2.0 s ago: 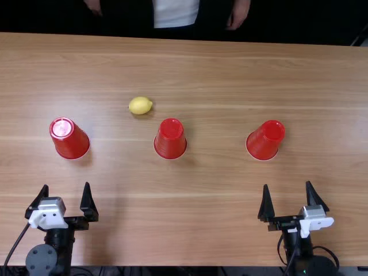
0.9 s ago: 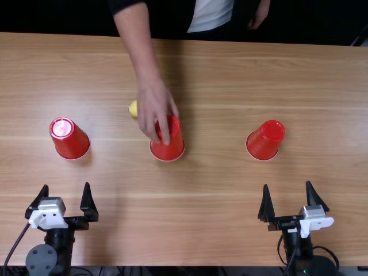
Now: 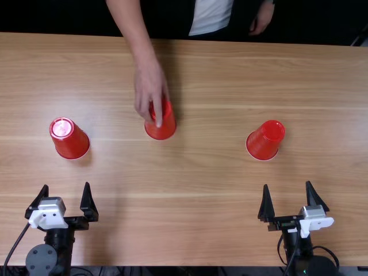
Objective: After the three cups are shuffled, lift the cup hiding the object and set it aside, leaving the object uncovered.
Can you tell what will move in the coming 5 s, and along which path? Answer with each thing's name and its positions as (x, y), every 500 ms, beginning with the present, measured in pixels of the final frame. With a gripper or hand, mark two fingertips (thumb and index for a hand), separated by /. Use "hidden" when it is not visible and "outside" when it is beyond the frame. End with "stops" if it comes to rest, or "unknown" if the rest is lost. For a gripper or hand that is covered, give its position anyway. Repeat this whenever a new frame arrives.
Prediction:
red plastic cup: (160, 119) (179, 140) (181, 141) (181, 141) (181, 141) (181, 141) (181, 141) (177, 146) (133, 147) (80, 135) (81, 135)
red plastic cup: (70, 139) (70, 139) (70, 139) (113, 170) (228, 168) (255, 145) (260, 140) stops
red plastic cup: (265, 140) (265, 140) (265, 140) (229, 116) (129, 108) (97, 131) (91, 136) (93, 131) (137, 124) (178, 140) (178, 140)
hand on the left: (168, 102)/(159, 126) (193, 102)/(180, 124) (101, 88)/(88, 107) (117, 135)/(113, 155) (233, 139)/(231, 159) (262, 109)/(259, 123) (125, 65)/(121, 79) (98, 87)/(93, 111) (137, 91)/(140, 111) (174, 101)/(182, 121) (128, 39)/(121, 50)
hand on the right: (251, 30)/(250, 34) (246, 32)/(243, 37) (263, 64)/(270, 82) (228, 77)/(232, 99) (124, 84)/(124, 93) (92, 95)/(93, 105) (196, 71)/(195, 83) (187, 103)/(186, 126) (133, 107)/(132, 137) (78, 87)/(80, 119) (176, 41)/(175, 54)

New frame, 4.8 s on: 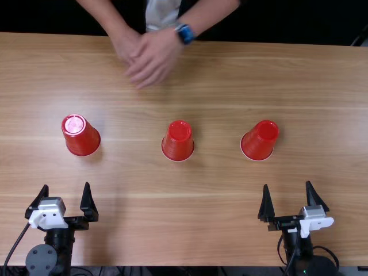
hand on the left: (144, 56)/(141, 70) (103, 14)/(92, 19) (121, 32)/(117, 36) (123, 32)/(119, 36) (120, 27)/(115, 31) (117, 31)/(113, 35) (108, 34)/(101, 37) (96, 34)/(88, 37) (88, 34)/(79, 36) stops
hand on the right: (131, 56)/(125, 74) (244, 18)/(248, 23) (243, 37)/(241, 40) (243, 37)/(244, 40) (240, 36)/(241, 40) (237, 35)/(239, 39) (226, 33)/(228, 36) (213, 31)/(215, 35) (205, 30)/(207, 34) (203, 27)/(206, 32) (204, 26)/(206, 31)
robot's left gripper: (49, 185)/(87, 183) (49, 185)/(87, 182) (48, 185)/(87, 182) (48, 185)/(87, 183) (24, 175)/(71, 171) (20, 171)/(69, 169) (25, 172)/(73, 171) (31, 168)/(77, 167) (39, 134)/(81, 132) (50, 122)/(88, 118) (54, 126)/(91, 122)
robot's right gripper: (266, 184)/(307, 180) (266, 184)/(307, 180) (268, 183)/(309, 181) (283, 180)/(325, 184) (304, 178)/(353, 184) (301, 172)/(350, 175) (284, 176)/(328, 173) (275, 168)/(317, 163) (274, 155)/(315, 151) stops

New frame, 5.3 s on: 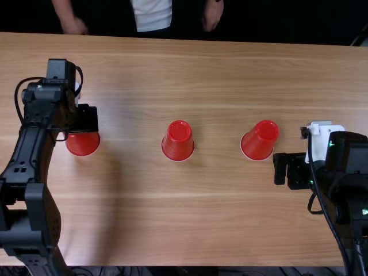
red plastic cup: (81, 135) (66, 127) (52, 118) (25, 131) (13, 148) (12, 158) (12, 162) stops
robot's left gripper: (58, 128)/(90, 125) (63, 128)/(85, 126) (42, 115)/(66, 110) outside/(15, 120) outside/(6, 136) outside/(11, 144) outside/(15, 146) outside/(12, 136) (36, 145)/(78, 134) (41, 165)/(84, 156) (36, 203)/(78, 192)
robot's right gripper: (274, 155)/(315, 151) (273, 156)/(313, 152) (270, 164)/(310, 160) (269, 164)/(309, 160) (269, 166)/(308, 162) (269, 168)/(308, 164) (269, 168)/(308, 164) (268, 168)/(308, 164) (272, 171)/(313, 166) (271, 177)/(311, 173) (271, 195)/(312, 192)

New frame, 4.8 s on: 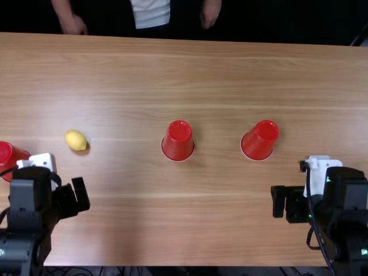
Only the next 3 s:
hand on the left: (87, 33)/(80, 37) (87, 33)/(80, 37) (86, 33)/(79, 37) (89, 33)/(81, 36) (91, 31)/(85, 36) (98, 30)/(93, 36) (105, 30)/(99, 36)
hand on the right: (202, 24)/(205, 29) (202, 24)/(205, 29) (202, 24)/(206, 29) (203, 25)/(207, 30) (207, 25)/(210, 30) (216, 30)/(219, 34) (223, 34)/(226, 38)
robot's left gripper: (38, 190)/(80, 180) (40, 219)/(80, 209) (41, 218)/(83, 217) (41, 203)/(83, 202) (43, 185)/(85, 184) stops
robot's right gripper: (272, 187)/(313, 184) (270, 208)/(310, 205) (272, 218)/(312, 217) (282, 199)/(327, 198) (278, 183)/(321, 182) (272, 184)/(312, 183) (271, 184)/(312, 183)

